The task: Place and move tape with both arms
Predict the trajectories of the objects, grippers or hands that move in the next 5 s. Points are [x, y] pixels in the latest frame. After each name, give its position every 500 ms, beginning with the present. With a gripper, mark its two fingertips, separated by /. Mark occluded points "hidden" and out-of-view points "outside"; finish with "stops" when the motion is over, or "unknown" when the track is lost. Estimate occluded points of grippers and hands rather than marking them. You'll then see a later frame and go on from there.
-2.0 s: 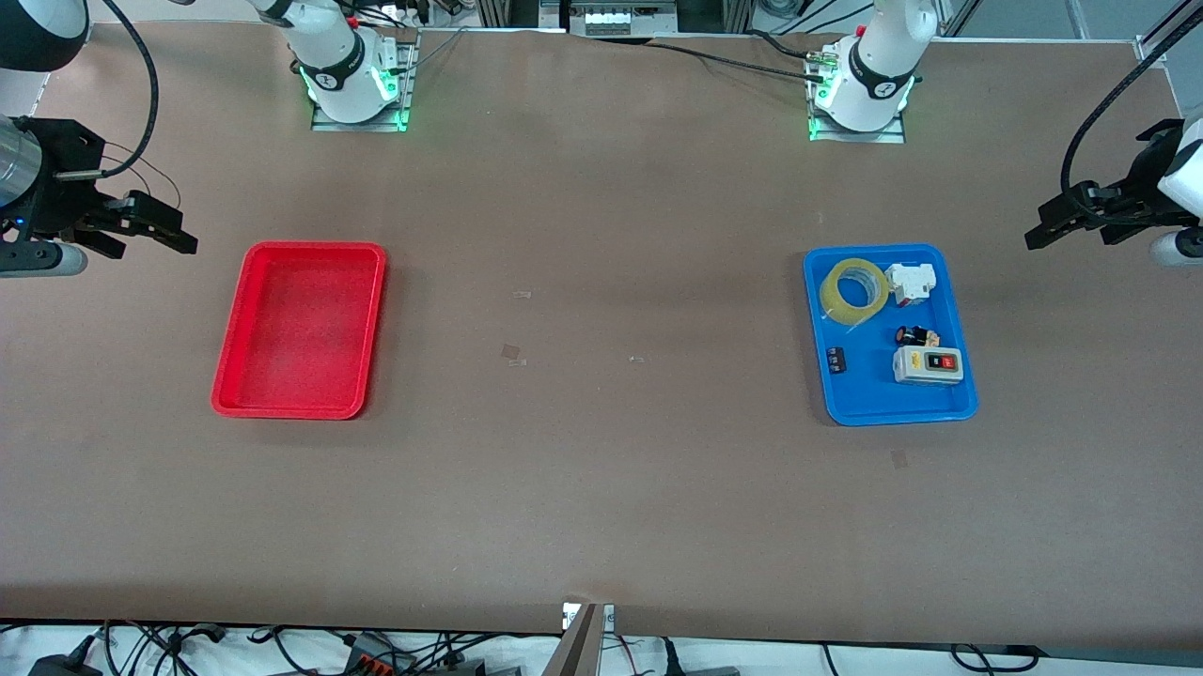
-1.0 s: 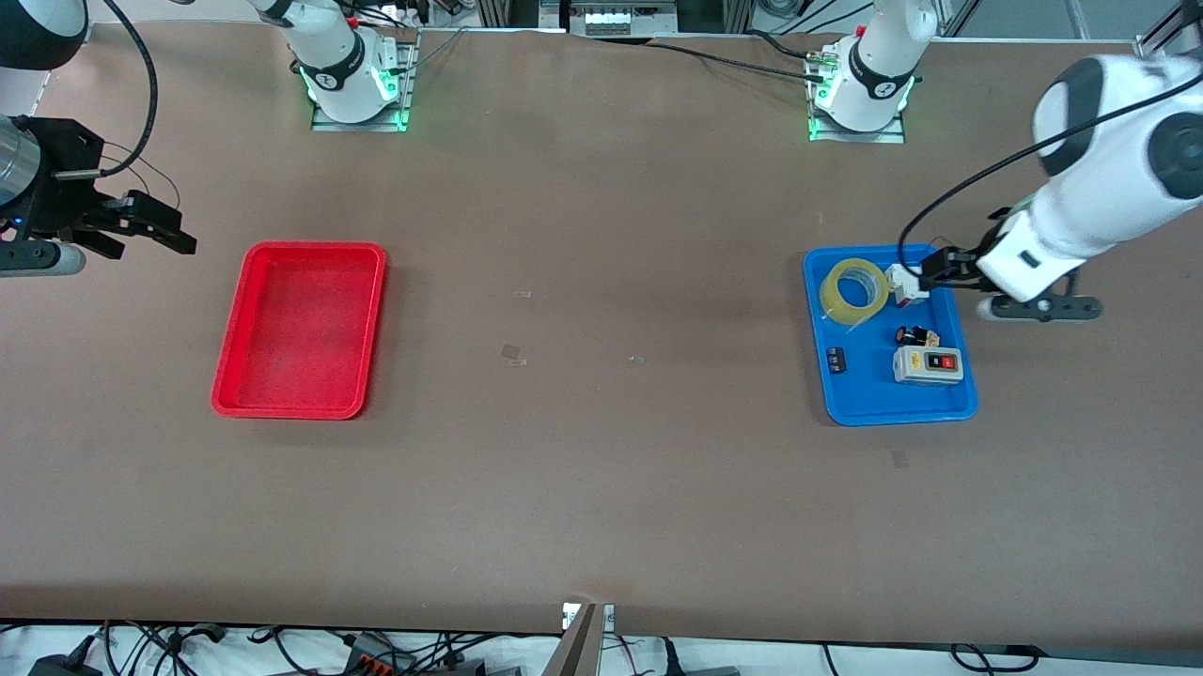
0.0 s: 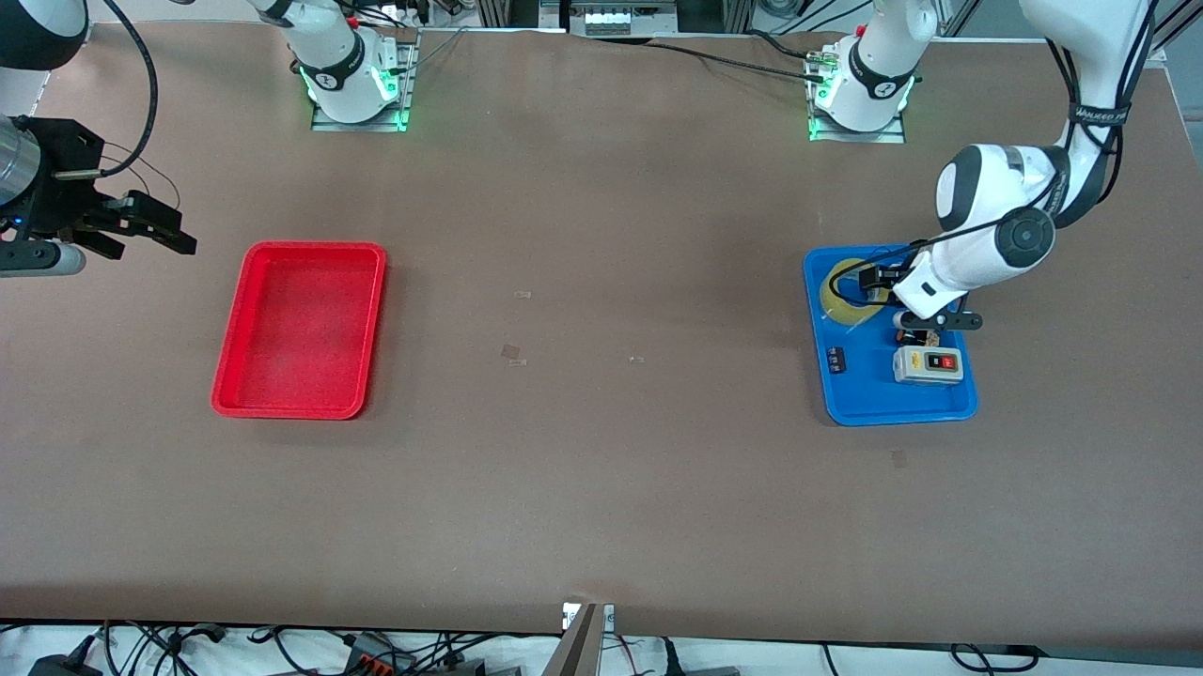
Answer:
yellow tape roll: [853, 291] [856, 293] [859, 295] [839, 315] [728, 322] [636, 324] [601, 324] stops
robot's left gripper: [864, 284]/[912, 285] [870, 288]/[890, 288] [880, 289]/[890, 288] [865, 307]/[874, 306] [749, 318]/[758, 315] [650, 305]/[659, 301] [613, 313]/[633, 302] [679, 338]/[724, 310] [776, 332]/[826, 304] [855, 287]/[914, 271] [963, 252]/[1029, 252]
robot's right gripper: [110, 247]/[182, 245] [110, 247]/[182, 245] [110, 247]/[182, 245] [109, 248]/[181, 246] [108, 259]/[180, 257] [113, 272]/[183, 271] [189, 299]/[251, 294] [312, 345]/[364, 335] [441, 349]/[494, 339] [542, 325]/[591, 320] [551, 325]/[598, 322]

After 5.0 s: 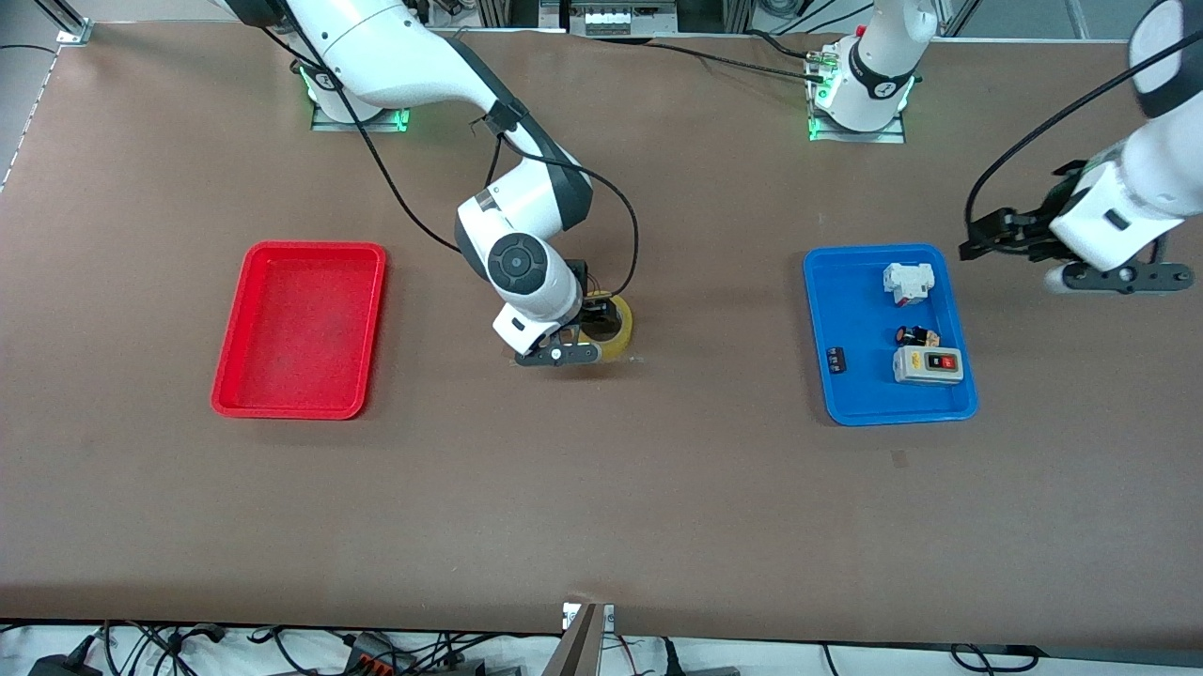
yellow tape roll: [601, 325] [601, 325] [594, 327] [518, 338] [337, 342] [274, 334] [279, 317] [292, 309] [306, 316] stops
robot's left gripper: [966, 252]/[1032, 252] [1034, 253]/[1113, 262] [1059, 266]/[1139, 272] [1056, 262]/[1134, 268] [1051, 261]/[1129, 267] [1050, 261]/[1128, 267] [1045, 238]/[1122, 243] [1046, 226]/[1123, 228] stops
robot's right gripper: [551, 325]/[598, 322] [551, 321]/[597, 320] [561, 326]/[572, 326] [482, 331]/[495, 332] [299, 330]/[313, 333] [238, 320]/[249, 324] [239, 303]/[250, 306] [264, 307]/[276, 307] [270, 313]/[281, 313] [242, 317]/[286, 317] [161, 332]/[224, 330]

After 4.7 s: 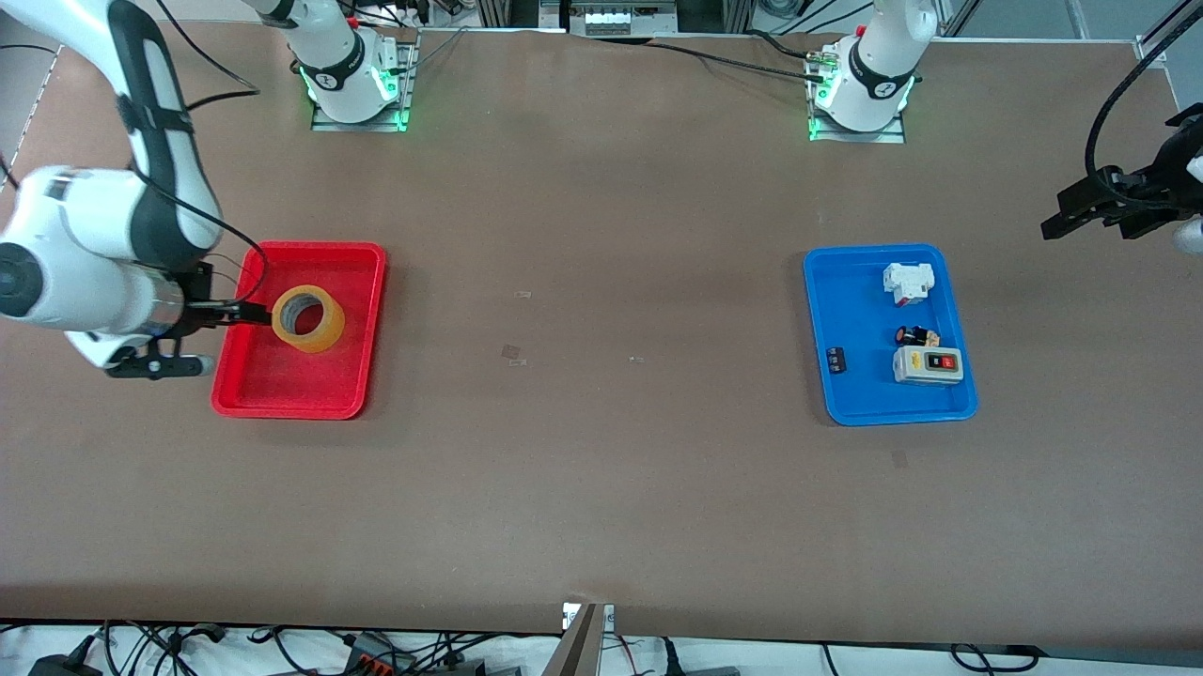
robot's right gripper: [204, 320]/[259, 319] [134, 325]/[202, 325] [99, 302]/[171, 301] [113, 276]/[184, 275] [103, 264]/[176, 263] [104, 255]/[176, 254] stops

